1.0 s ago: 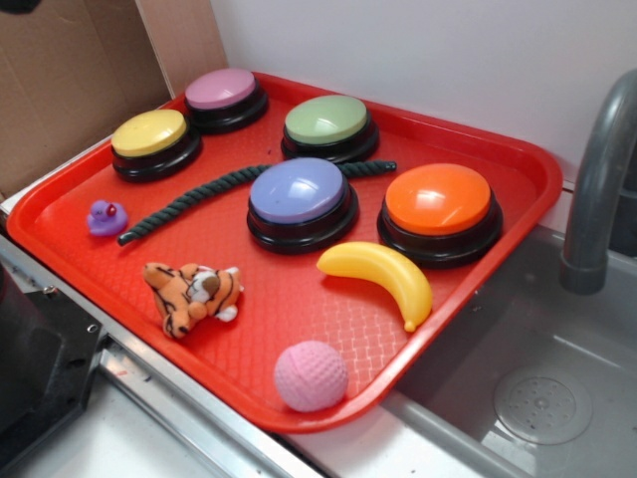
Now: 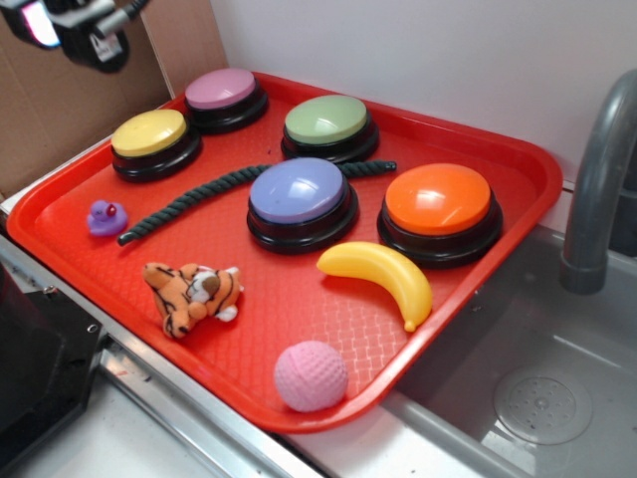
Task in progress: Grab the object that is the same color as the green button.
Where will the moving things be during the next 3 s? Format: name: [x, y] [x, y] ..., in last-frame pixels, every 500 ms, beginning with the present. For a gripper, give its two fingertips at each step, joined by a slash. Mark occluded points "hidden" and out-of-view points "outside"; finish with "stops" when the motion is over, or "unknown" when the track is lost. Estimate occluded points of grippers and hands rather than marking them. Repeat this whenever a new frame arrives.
dark green rope: [249, 176] [249, 176] [249, 176] [250, 177] [244, 177] [220, 160] [186, 122]
robot's right gripper: [52, 39]/[104, 55] [120, 116]/[164, 137] [163, 178]/[205, 202] [176, 204]/[210, 219] [181, 208]/[198, 215] [157, 164]/[173, 169] [121, 108]/[137, 113]

